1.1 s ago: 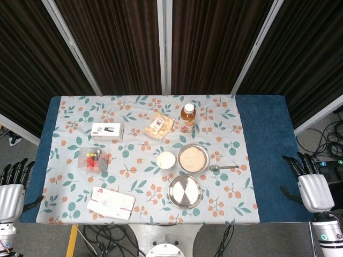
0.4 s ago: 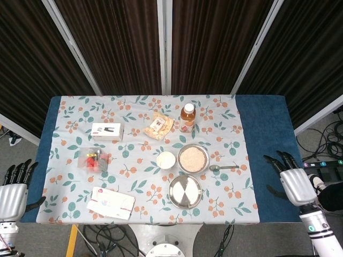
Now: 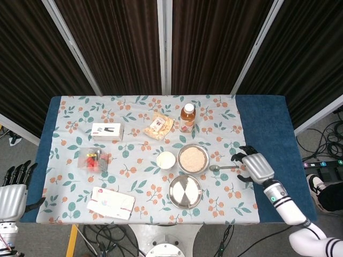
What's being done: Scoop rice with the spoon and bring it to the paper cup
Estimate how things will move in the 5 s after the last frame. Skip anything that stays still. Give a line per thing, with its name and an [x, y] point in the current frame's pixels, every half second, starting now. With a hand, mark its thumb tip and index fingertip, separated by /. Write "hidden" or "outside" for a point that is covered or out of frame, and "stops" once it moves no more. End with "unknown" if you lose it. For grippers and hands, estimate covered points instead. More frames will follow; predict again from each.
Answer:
metal spoon: [223, 168] [223, 168] [223, 168] [223, 167] [225, 165] [224, 158] [207, 155] [199, 156] [200, 155] [202, 153] [192, 152]
right hand: [237, 176]/[232, 160] [227, 170]/[223, 161] [228, 171]/[226, 164] [228, 170]/[225, 165] [229, 168]/[226, 164] [230, 159]/[226, 154] [211, 154]/[205, 150] [202, 155]/[196, 150] [204, 154]/[198, 150] [207, 153]/[201, 148] [198, 152]/[191, 147]

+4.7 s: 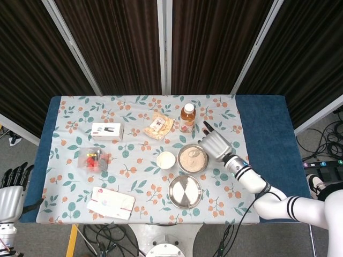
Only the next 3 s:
metal spoon: [202, 152] [186, 152] [175, 151] [170, 150] [169, 151] [173, 152] [178, 169]
left hand: [43, 199]/[34, 165] [42, 199]/[32, 166] [40, 200]/[30, 166] [39, 201]/[27, 168] [38, 202]/[27, 169] [38, 202]/[27, 168] [39, 201]/[28, 166]
right hand: [207, 152]/[201, 147] [191, 152]/[185, 147] [178, 150]/[173, 145] [173, 147]/[169, 143] [173, 147]/[170, 143] [179, 148]/[177, 143] [182, 168]/[176, 163]

